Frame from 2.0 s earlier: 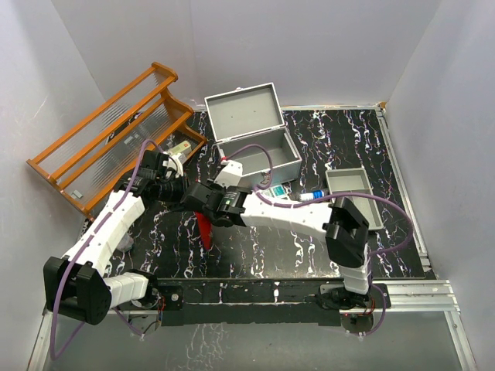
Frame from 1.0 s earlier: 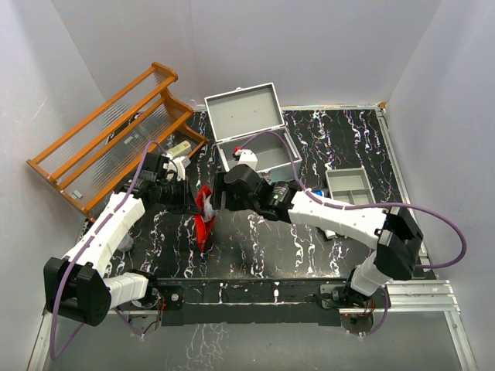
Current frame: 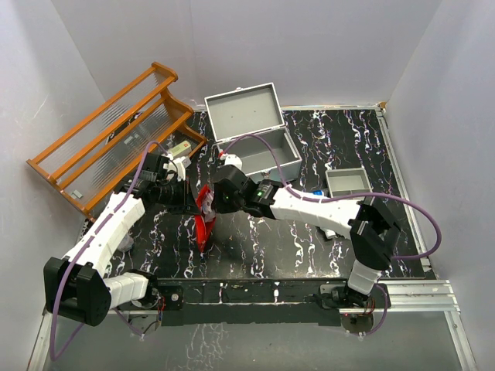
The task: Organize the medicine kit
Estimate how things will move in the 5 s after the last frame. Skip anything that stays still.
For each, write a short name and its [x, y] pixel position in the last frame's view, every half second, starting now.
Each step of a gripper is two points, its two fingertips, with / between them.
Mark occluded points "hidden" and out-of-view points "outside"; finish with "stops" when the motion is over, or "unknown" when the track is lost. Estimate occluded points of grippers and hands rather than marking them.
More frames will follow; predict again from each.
robot's right gripper: [212, 206]/[215, 206] [205, 205]/[209, 205] [205, 202]/[208, 202] [203, 203]/[206, 203] [204, 199]/[209, 200] [207, 193]/[218, 194] [213, 205]/[218, 205] [212, 205]/[214, 204] [217, 194]/[229, 194] [277, 198]/[292, 202] [272, 192]/[285, 195]

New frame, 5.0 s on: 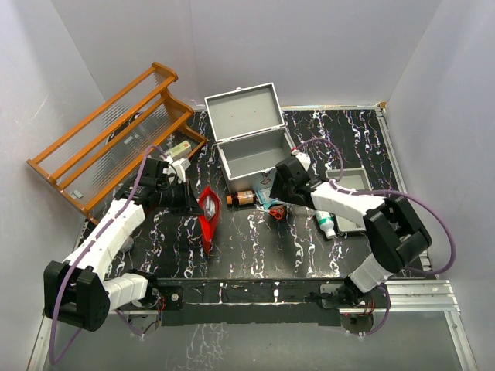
teal and white packet: [271, 194] [271, 194] [271, 193] [270, 193] [270, 193] [270, 193] [269, 192] [268, 191] [268, 193] [279, 199] [288, 199]
small teal bandage strip: [274, 204] [274, 204] [274, 204] [274, 204] [274, 204] [274, 204] [274, 204] [274, 204] [275, 205] [279, 207] [282, 209]
robot's right gripper: [273, 193]/[286, 196] [274, 187]/[288, 191] [281, 192]/[288, 193] [289, 200]/[291, 200] [286, 194]/[293, 197] [277, 187]/[285, 194] [277, 187]/[279, 189] [271, 187]/[273, 189] [263, 185]/[267, 189] [281, 194]/[287, 198] [285, 190]/[297, 196]

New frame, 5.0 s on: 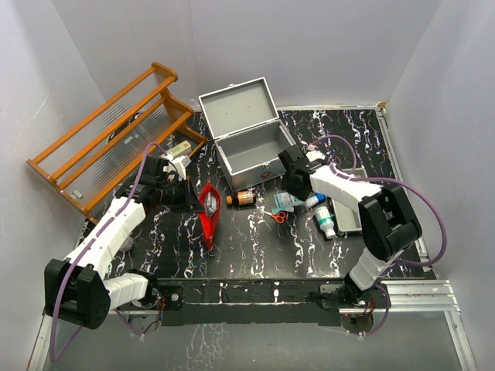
red zip pouch: [209, 214] [209, 214] [209, 214] [209, 214] [208, 214] [203, 218] [197, 225] [196, 225] [200, 221] [209, 215] [215, 216]
teal and white packet: [288, 199] [285, 199] [280, 200] [263, 209] [253, 245] [253, 246] [250, 247] [249, 246] [244, 235] [225, 208] [215, 207]
robot's left gripper: [203, 209]/[204, 209] [203, 209]/[204, 209] [203, 209]/[204, 209] [203, 209]/[204, 208] [202, 209]/[203, 209] [196, 213]/[198, 213] [189, 221]/[190, 221] [188, 221]/[189, 221] [192, 217]/[194, 217] [204, 210]/[205, 210] [211, 211]/[212, 211]
robot's right gripper: [285, 190]/[297, 196] [283, 195]/[296, 199] [287, 195]/[289, 195] [267, 204]/[269, 204] [265, 230]/[278, 226] [251, 237]/[260, 237] [241, 240]/[248, 241] [245, 240]/[247, 240] [240, 226]/[243, 226] [226, 198]/[227, 198] [209, 200]/[211, 199]

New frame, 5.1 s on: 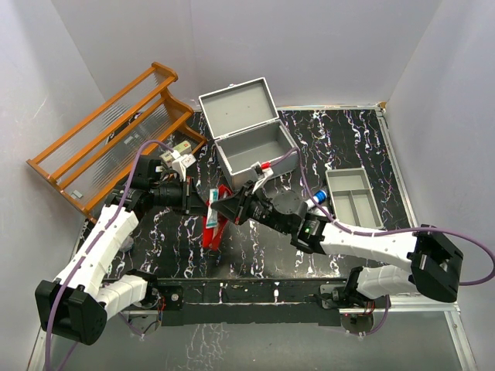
robot's right gripper: [211, 203]/[213, 202] [215, 208]/[217, 207] [215, 207]/[226, 205] [219, 212]/[232, 213] [220, 212]/[226, 212] [213, 210]/[221, 211] [215, 207]/[221, 207] [217, 213]/[219, 213] [215, 223]/[217, 223] [209, 215]/[214, 215] [215, 207]/[223, 208]

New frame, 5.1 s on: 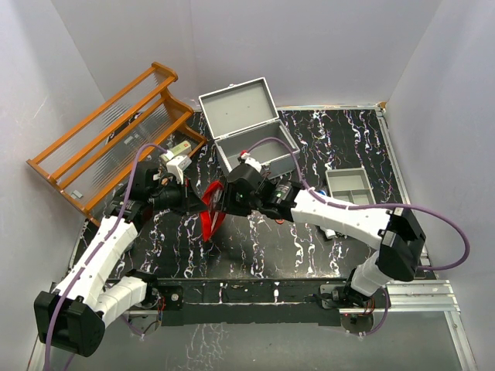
red zip pouch: [213, 209] [213, 210] [215, 213] [216, 213] [222, 218] [223, 223] [223, 226] stops
teal and white packet: [217, 206] [217, 208] hidden [218, 209] [224, 214] [226, 219] [225, 221] [224, 221] stops
small teal bandage strip: hidden hidden hidden hidden [282, 209] [282, 209] [281, 209] [277, 208] [275, 207] [274, 205] [244, 211]
robot's left gripper: [207, 206]/[208, 207] [207, 206]/[208, 207] [210, 209]/[211, 209] [208, 210]/[209, 210] [214, 212]/[215, 211] [217, 217]/[217, 217] [216, 219]/[217, 219] stops
robot's right gripper: [216, 208]/[224, 210] [217, 213]/[219, 214] [214, 215]/[217, 215] [222, 208]/[233, 210] [270, 199]/[285, 203] [283, 206]/[295, 215] [284, 206]/[294, 216] [280, 200]/[286, 205] [278, 199]/[280, 200] [272, 195]/[274, 197] [238, 203]/[240, 204]

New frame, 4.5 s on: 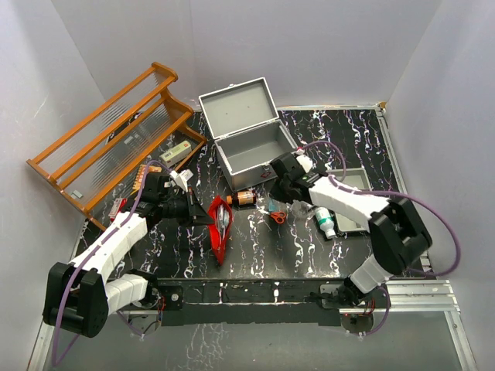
small teal bandage strip: [274, 205] [242, 211] [226, 219] [223, 222] stops
robot's right gripper: [271, 195]/[273, 196] [237, 203]/[239, 204] [225, 208]/[227, 210] [221, 207]/[227, 211] [237, 190]/[251, 195] [259, 209]/[274, 205] [261, 219]/[277, 213] [264, 219]/[280, 214] [260, 229]/[275, 227] [270, 225]/[282, 221] [273, 226]/[280, 223]

